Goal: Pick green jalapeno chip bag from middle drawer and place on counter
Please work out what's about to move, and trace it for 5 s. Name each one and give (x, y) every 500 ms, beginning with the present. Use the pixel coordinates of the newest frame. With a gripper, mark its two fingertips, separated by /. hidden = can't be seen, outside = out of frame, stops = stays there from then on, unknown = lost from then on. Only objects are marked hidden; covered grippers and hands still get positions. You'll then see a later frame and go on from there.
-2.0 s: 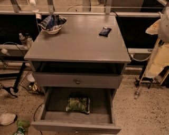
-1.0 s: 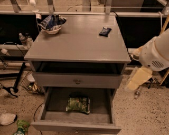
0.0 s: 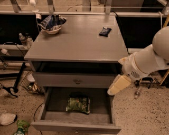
robot gripper with yellow fingers: (109, 93)/(119, 61) (108, 102)/(118, 72) (103, 116)/(115, 89) (90, 120)/(102, 96) (86, 121)/(97, 98) (84, 120)/(96, 98) (82, 116)/(95, 96) (79, 114)/(92, 96) (76, 113)/(88, 97) (73, 111)/(84, 97) (72, 108)/(78, 100)

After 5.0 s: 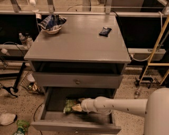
green jalapeno chip bag: (76, 106) (78, 105) (81, 104) (85, 103) (88, 102) (92, 100) (94, 99) (102, 93) (110, 88) (124, 81) (126, 75)
robot gripper with yellow fingers: (72, 108)/(78, 100) (77, 104)/(79, 101) (81, 102)/(82, 100) (85, 101)/(86, 99) (88, 99)/(90, 97) (92, 97)/(93, 95) (93, 97)/(94, 94) (102, 92)/(103, 89) (110, 88)/(111, 85) (124, 81)/(125, 78) (126, 74)/(127, 71)

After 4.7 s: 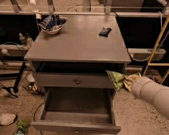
green jalapeno chip bag: (123, 81) (128, 71) (127, 60) (122, 49) (112, 42) (109, 39) (107, 37) (108, 37) (107, 41) (107, 46) (107, 48)
robot gripper with yellow fingers: (123, 81)/(124, 78) (128, 71)/(129, 67) (127, 60)/(128, 56) (122, 49)/(123, 45) (114, 41)/(114, 37) (110, 36)/(111, 33) (108, 35)/(109, 32) (108, 35)/(109, 31) (108, 39)/(112, 25) (107, 46)/(116, 16) (111, 48)/(124, 13)

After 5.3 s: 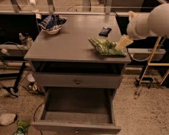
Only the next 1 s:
robot gripper with yellow fingers: (116, 48)/(130, 12) (126, 48)/(143, 13) (136, 47)/(158, 15)

